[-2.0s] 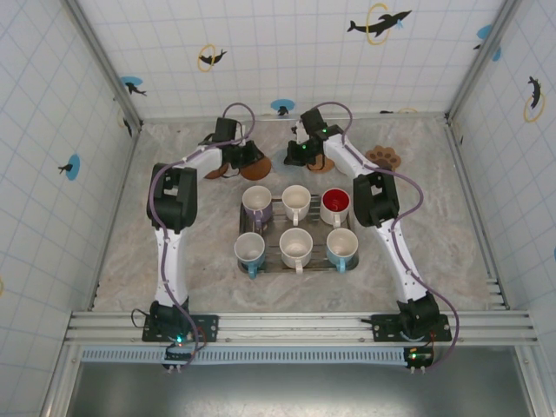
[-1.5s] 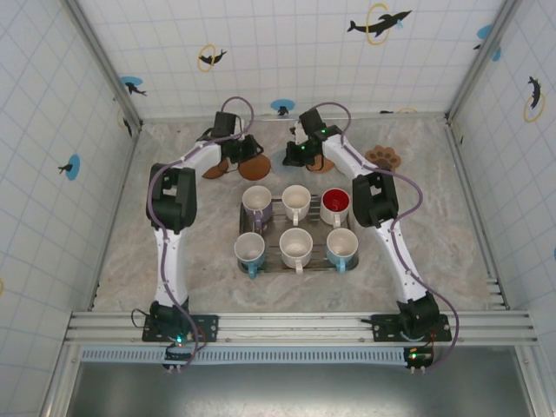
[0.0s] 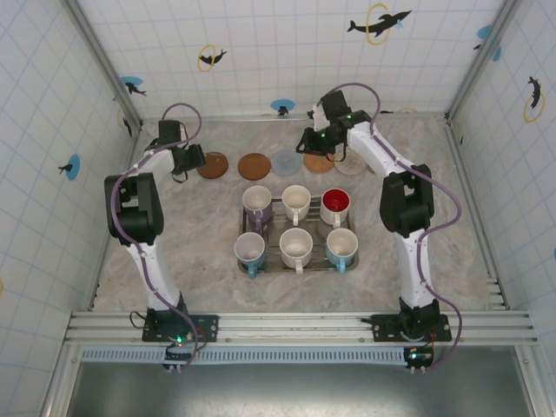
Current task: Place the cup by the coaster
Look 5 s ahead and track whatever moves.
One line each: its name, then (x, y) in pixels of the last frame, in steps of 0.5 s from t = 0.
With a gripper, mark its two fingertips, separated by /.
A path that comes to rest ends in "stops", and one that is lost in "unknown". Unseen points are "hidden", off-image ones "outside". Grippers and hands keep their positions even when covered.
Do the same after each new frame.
robot's left gripper: (188, 165)/(205, 158) (194, 163)/(209, 157) (199, 164)/(213, 158) (204, 163)/(217, 158) (209, 163)/(222, 158) (208, 163)/(222, 158) (207, 162)/(220, 156) (206, 160)/(219, 155) (205, 160)/(219, 155) (203, 157)/(217, 151) (203, 146)/(218, 142)
robot's right gripper: (297, 150)/(304, 151) (300, 149)/(306, 150) (291, 156)/(297, 157) (283, 165)/(288, 166) (272, 176)/(278, 176) (264, 180)/(271, 181) (261, 183)/(268, 185) (255, 180)/(262, 183) (252, 176)/(258, 179) (251, 175)/(257, 179) (258, 156)/(264, 160)

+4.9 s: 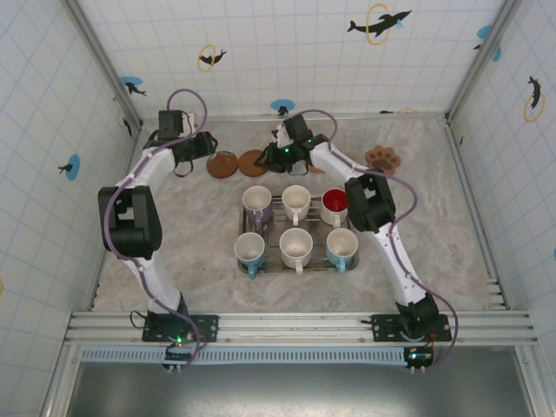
robot's left gripper: (203, 148)/(217, 143) (206, 144)/(220, 140) (217, 141)/(232, 137) (224, 143)/(239, 139) (229, 145)/(244, 142) (229, 146)/(245, 142) (231, 146)/(246, 143) (232, 146)/(247, 143) (226, 132)/(242, 129) (226, 139)/(244, 137) (228, 170)/(247, 170)
robot's right gripper: (256, 164)/(262, 167) (291, 130)/(299, 133) (348, 135)/(358, 138) (374, 138)/(384, 142) (361, 140)/(370, 144) (359, 144)/(367, 148) (358, 146)/(366, 149) (357, 146)/(365, 149) (361, 121)/(369, 125) (345, 143)/(359, 145) (344, 189)/(362, 187)

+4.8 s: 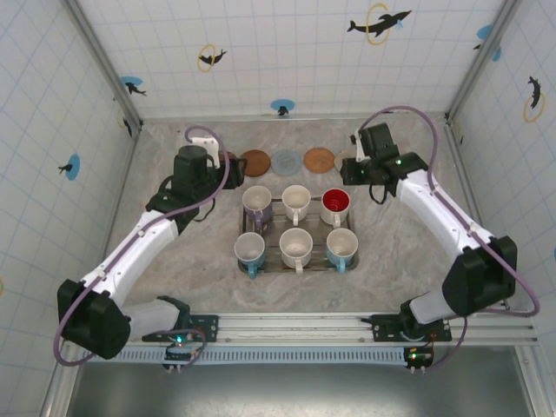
white mug with red interior: (335, 207) (335, 207) (335, 207) (335, 206) (335, 205) (338, 200) (344, 188) (350, 175) (366, 162) (384, 149) (387, 145)
robot's right gripper: (342, 172)/(359, 171) (341, 208)/(360, 206) (333, 218)/(350, 216) (333, 219)/(341, 219) (333, 218)/(337, 218) (335, 218)/(340, 218) (337, 215)/(341, 214) (342, 194)/(346, 194) (363, 175)/(367, 175) (379, 162)/(383, 162) (381, 157)/(386, 157)

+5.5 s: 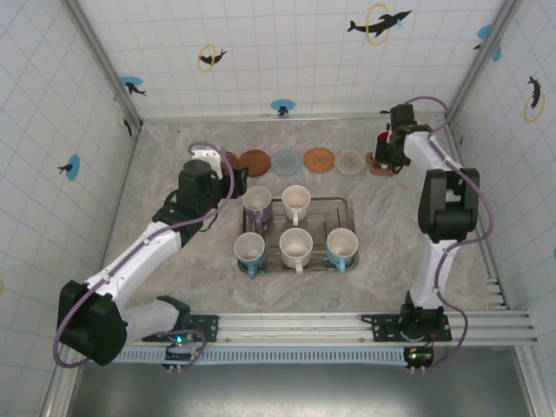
robot's left gripper: (225, 170)/(247, 169) (225, 170)/(247, 169) (225, 169)/(247, 169) (225, 169)/(246, 169) (225, 169)/(246, 168) (224, 168)/(246, 168) (224, 169)/(246, 169) (224, 171)/(246, 170) (240, 176)/(260, 176) (244, 195)/(266, 196) (241, 211)/(263, 213)
robot's right gripper: (383, 159)/(387, 160) (382, 161)/(386, 162) (382, 161)/(386, 162) (382, 162)/(386, 162) (382, 163)/(386, 164) (381, 164)/(388, 165) (383, 158)/(400, 161) (377, 150)/(397, 154) (376, 153)/(399, 165) stops

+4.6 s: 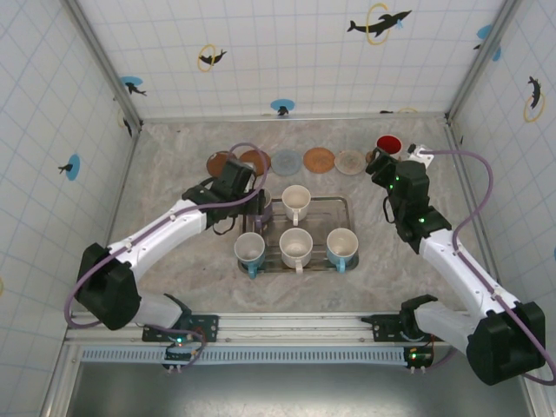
purple mug: (258, 206) (258, 206) (258, 206) (258, 205) (257, 205) (256, 203) (253, 196) (248, 180) (234, 161) (223, 150) (221, 150)
robot's left gripper: (242, 199)/(264, 200) (242, 212)/(263, 214) (247, 215)/(263, 216) (250, 217)/(257, 218) (252, 218)/(256, 219) (252, 218)/(256, 218) (249, 211)/(253, 211) (249, 199)/(253, 200) (234, 179)/(238, 179) (222, 163)/(225, 162) (217, 162)/(221, 161)

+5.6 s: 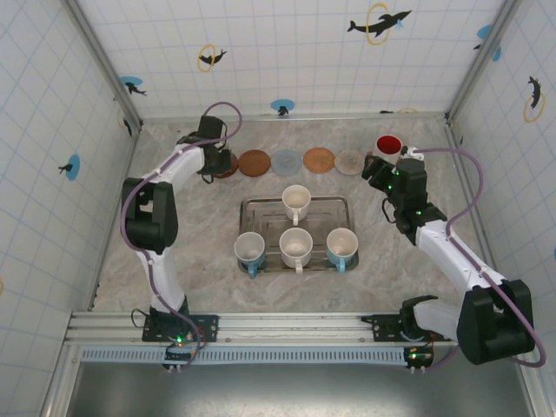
robot's left gripper: (218, 168)/(222, 167) (217, 168)/(221, 167) (218, 166)/(222, 166) (218, 166)/(222, 166) (216, 167)/(224, 166) (211, 168)/(221, 166) (222, 167)/(234, 164) (232, 168)/(246, 166) (228, 169)/(241, 167) stops
robot's right gripper: (368, 157)/(390, 169) (367, 158)/(388, 170) (366, 159)/(388, 170) (365, 159)/(387, 170) (364, 159)/(386, 170) (364, 158)/(385, 169) (353, 154)/(375, 164) (330, 150)/(353, 156) (298, 184)/(322, 180) (292, 212)/(316, 207) (292, 220)/(314, 216)

